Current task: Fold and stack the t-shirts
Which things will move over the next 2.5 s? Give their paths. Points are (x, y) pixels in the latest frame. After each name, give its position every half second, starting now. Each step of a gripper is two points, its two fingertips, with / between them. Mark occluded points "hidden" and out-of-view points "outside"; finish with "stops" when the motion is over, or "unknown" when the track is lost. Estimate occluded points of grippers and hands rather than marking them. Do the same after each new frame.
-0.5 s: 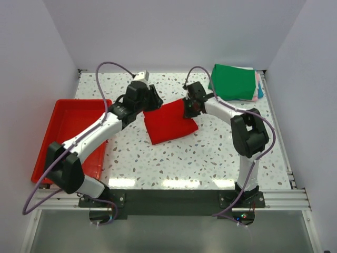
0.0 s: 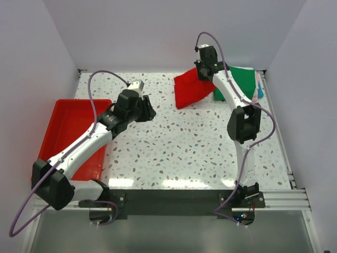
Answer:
folded red t-shirt: (194, 88) (201, 82) (212, 78) (222, 72) (231, 78) (231, 78)
robot's right gripper: (202, 77)/(202, 77) (211, 68)/(211, 68) (223, 65)/(223, 65) (235, 57)/(235, 57) (236, 65)/(254, 65) (212, 72)/(230, 75)

